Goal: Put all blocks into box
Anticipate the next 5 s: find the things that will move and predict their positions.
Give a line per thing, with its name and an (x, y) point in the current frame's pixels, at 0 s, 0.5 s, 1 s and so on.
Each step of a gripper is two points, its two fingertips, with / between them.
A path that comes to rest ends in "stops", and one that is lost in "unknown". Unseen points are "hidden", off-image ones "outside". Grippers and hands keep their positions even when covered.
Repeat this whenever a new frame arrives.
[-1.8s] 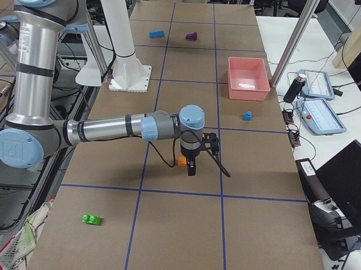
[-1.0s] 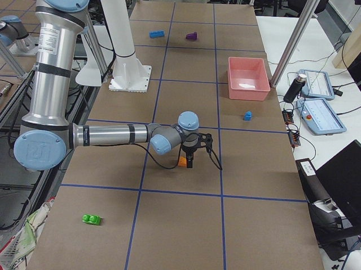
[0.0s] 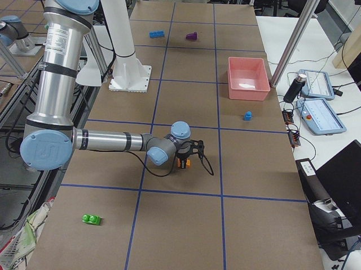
orange block: (184, 163) (204, 139) (224, 115) (239, 93) (249, 74) (248, 80) (246, 87) stops
robot's left gripper: outside outside outside outside outside outside outside (212, 2)/(208, 5) (203, 20)/(201, 23) (198, 31)/(195, 36) (196, 35)/(194, 39)
robot's right gripper: (185, 161)/(185, 168) (192, 150)/(192, 156) (220, 121)/(221, 126) (243, 90)/(243, 95) (251, 72)/(251, 76) (248, 76)/(248, 81) (250, 74)/(250, 83) (258, 71)/(258, 80) (256, 81)/(258, 92) (252, 93)/(255, 105) (251, 95)/(254, 108)

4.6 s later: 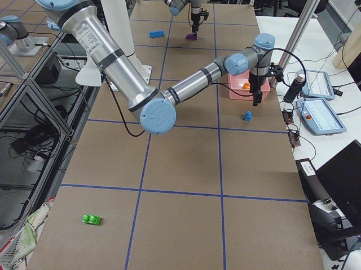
small blue block: (248, 116) (248, 116) (248, 116) (248, 116) (248, 116) (248, 116) (248, 116) (249, 115) (252, 113) (254, 112) (265, 93)
purple block: (192, 37) (193, 36) (203, 38) (218, 42) (234, 46) hidden hidden hidden hidden hidden (244, 78)
robot's left gripper: (197, 33)/(194, 37) (196, 36)/(195, 39) (201, 37)/(200, 39) (218, 38)/(218, 40) (239, 45)/(239, 48) (250, 53)/(251, 55) (249, 55)/(251, 61) (247, 56)/(250, 64) (246, 57)/(248, 65) stops
robot's right gripper: (252, 93)/(255, 106) (250, 96)/(254, 109) (246, 100)/(250, 112) (245, 106)/(249, 117) (246, 107)/(250, 119) (248, 106)/(252, 117) (250, 108)/(254, 119) (251, 106)/(253, 117) (247, 112)/(249, 120) (250, 113)/(250, 117) (267, 91)/(267, 95)

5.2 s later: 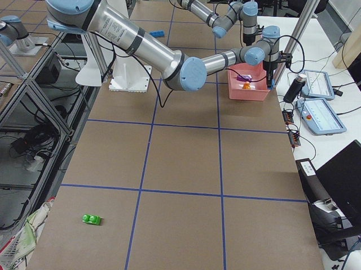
small blue block: (270, 85) (263, 87) (257, 88) stops
long blue block: (157, 34) (157, 34) (157, 34) (157, 34) (157, 34) (157, 34) (157, 34) (157, 34) (157, 34) (162, 34) (177, 32)
robot's left gripper: (248, 55)/(248, 62) (252, 39)/(250, 44) (246, 32)/(244, 36) (233, 28)/(231, 31) (209, 23)/(207, 27) (182, 26)/(182, 32) (165, 23)/(165, 29) (156, 30)/(156, 36) (154, 34)/(153, 38) (154, 35)/(153, 38) (160, 33)/(161, 34)
robot's right gripper: (269, 84)/(269, 88) (262, 74)/(262, 78) (255, 72)/(254, 79) (263, 69)/(262, 80) (264, 71)/(264, 82) (255, 79)/(256, 90) (243, 84)/(244, 96) (239, 85)/(240, 98) (238, 84)/(240, 97) (238, 84)/(240, 97) (237, 90)/(239, 103)

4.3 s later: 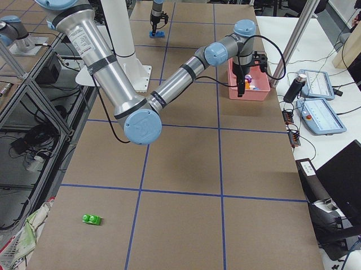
long blue block: (157, 34) (172, 33) (187, 31) (208, 34) (229, 45) (242, 60) (249, 70) stops
robot's left gripper: (154, 35)/(153, 38) (156, 34)/(156, 36) (176, 33)/(176, 34) (203, 36)/(203, 38) (229, 47)/(230, 49) (243, 53)/(244, 56) (245, 51)/(246, 59) (244, 45)/(244, 53) (241, 31)/(237, 39) (235, 17)/(230, 23) (229, 11)/(223, 16)
robot's right gripper: (238, 84)/(240, 97) (238, 87)/(240, 100) (235, 95)/(237, 108) (234, 100)/(236, 113) (233, 102)/(236, 115) (233, 104)/(236, 117) (233, 107)/(236, 120) (229, 116)/(231, 129) (202, 132)/(204, 147) (166, 154)/(166, 170) (129, 181)/(127, 200)

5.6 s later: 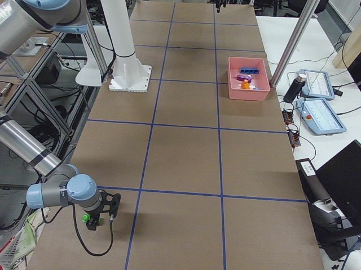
green block: (91, 219) (92, 220) (93, 220) (94, 220) (97, 219) (101, 217) (120, 213) (160, 196) (199, 163) (237, 129) (250, 99)
robot's right gripper: (104, 204)/(98, 225) (98, 209)/(91, 229) (94, 207)/(88, 228) (93, 210)/(89, 230) (93, 214)/(91, 226) (94, 216)/(94, 224) (115, 210)/(115, 217) (162, 197)/(162, 204) (209, 166)/(209, 173) (238, 124)/(238, 130) (253, 94)/(252, 98)

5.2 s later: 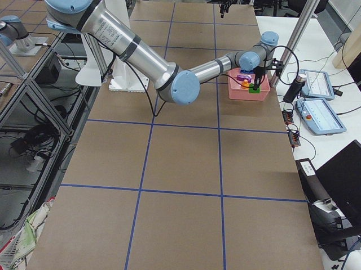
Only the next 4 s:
green block: (254, 88) (250, 88) (246, 88) (244, 88) hidden hidden (244, 88) stops
robot's left gripper: (226, 14)/(222, 19) (227, 15)/(222, 20) (225, 15)/(221, 20) (222, 9)/(219, 15) outside/(213, 3) outside outside outside outside
robot's right gripper: (255, 86)/(255, 90) (252, 77)/(252, 80) (252, 76)/(251, 84) (257, 80)/(257, 91) (259, 96)/(261, 108) (247, 121)/(251, 135) (214, 154)/(218, 171) (196, 167)/(199, 185) (194, 168)/(196, 187)

